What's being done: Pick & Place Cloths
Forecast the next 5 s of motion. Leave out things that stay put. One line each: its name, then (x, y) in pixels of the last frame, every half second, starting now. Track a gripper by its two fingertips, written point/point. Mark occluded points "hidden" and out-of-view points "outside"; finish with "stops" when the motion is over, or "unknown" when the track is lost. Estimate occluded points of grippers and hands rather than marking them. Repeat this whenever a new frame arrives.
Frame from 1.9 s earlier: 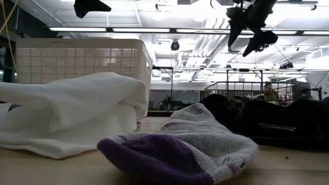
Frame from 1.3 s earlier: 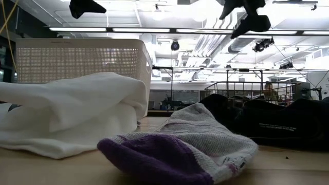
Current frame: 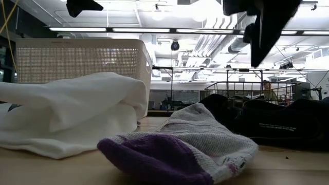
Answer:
black cloth: (270, 122) (270, 122) (270, 123) (270, 123) (269, 117) (266, 102) (263, 86) (248, 42) (237, 23) (234, 22) (234, 28)
robot's right gripper: (265, 49)/(256, 65) (292, 93)/(266, 96) (286, 125)/(260, 120) (277, 144)/(259, 138) (270, 144)/(265, 142) (264, 125)/(264, 125) (252, 71)/(252, 71) (238, 20)/(238, 21) outside outside (233, 17)/(234, 17)

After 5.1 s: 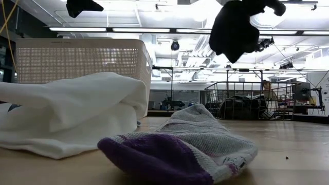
black cloth: (234, 30) (242, 48) (242, 71) (242, 84) (243, 97) (243, 101) stops
robot's left gripper: (103, 1)/outside (103, 1)/outside (103, 1)/outside (103, 2)/outside (103, 2)/outside (103, 2)/outside (103, 2)/outside (103, 2)/outside (103, 2)/outside (106, 9)/outside (107, 27)/(90, 2)
robot's right gripper: (235, 20)/(236, 21) (242, 38)/(243, 38) (242, 61)/(242, 61) (243, 79)/(243, 78) (240, 101)/(241, 100) (240, 108)/(242, 108) (238, 101)/(249, 99) (234, 78)/(250, 78) (237, 61)/(253, 64) (232, 53)/(246, 58) (229, 48)/(243, 53)

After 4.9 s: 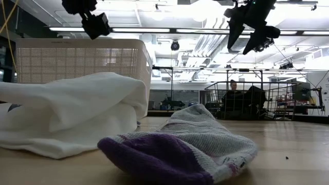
white cloth: (73, 114) (73, 114) (73, 114) (73, 115) (73, 114) (95, 94) (132, 62) (169, 29) (178, 13) (176, 3) (176, 3)
robot's left gripper: (107, 23)/outside (113, 44)/(88, 21) (123, 69)/(98, 58) (123, 77)/(97, 66) (118, 79)/(103, 71) (109, 70)/(109, 69) outside outside outside outside outside
robot's right gripper: (229, 49)/(244, 54) (229, 46)/(243, 52) (229, 46)/(243, 52) (229, 45)/(242, 51) (229, 45)/(242, 51) (229, 45)/(242, 51) (228, 40)/(240, 48) outside/(217, 14) outside outside outside

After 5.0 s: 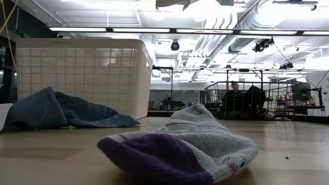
white cloth: (176, 3) (176, 3) (174, 3) (176, 5) (179, 8) (182, 11) (209, 32) (236, 54) (247, 70) (243, 89) (236, 94)
robot's right gripper: outside outside outside outside outside outside (212, 20)/(213, 20) (233, 42)/(235, 42) (241, 59)/(242, 59) (235, 84)/(236, 84) (230, 105)/(231, 105)

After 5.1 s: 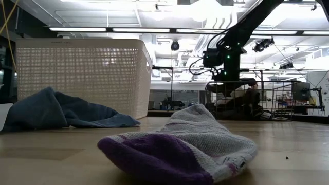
robot's left gripper: outside outside outside outside (117, 1)/outside (100, 20)/(94, 1) (66, 56)/(49, 39) (69, 77)/(43, 63) (77, 77)/(49, 64) (76, 100)/(49, 95) (74, 111)/(54, 110)
robot's right gripper: (229, 107)/(230, 106) (227, 100)/(231, 100) (225, 84)/(237, 84) (228, 63)/(239, 67) (229, 39)/(240, 47) (230, 24)/(240, 34) (229, 20)/(239, 30) stops

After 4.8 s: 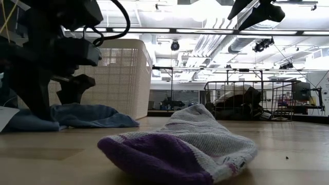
blue cloth: (67, 118) (67, 116) (64, 102) (54, 63) (44, 35) hidden hidden hidden hidden hidden hidden
robot's left gripper: (73, 112)/(46, 110) (66, 110)/(63, 109) (54, 95)/(54, 94) (41, 31)/(41, 31) outside outside outside outside outside outside outside

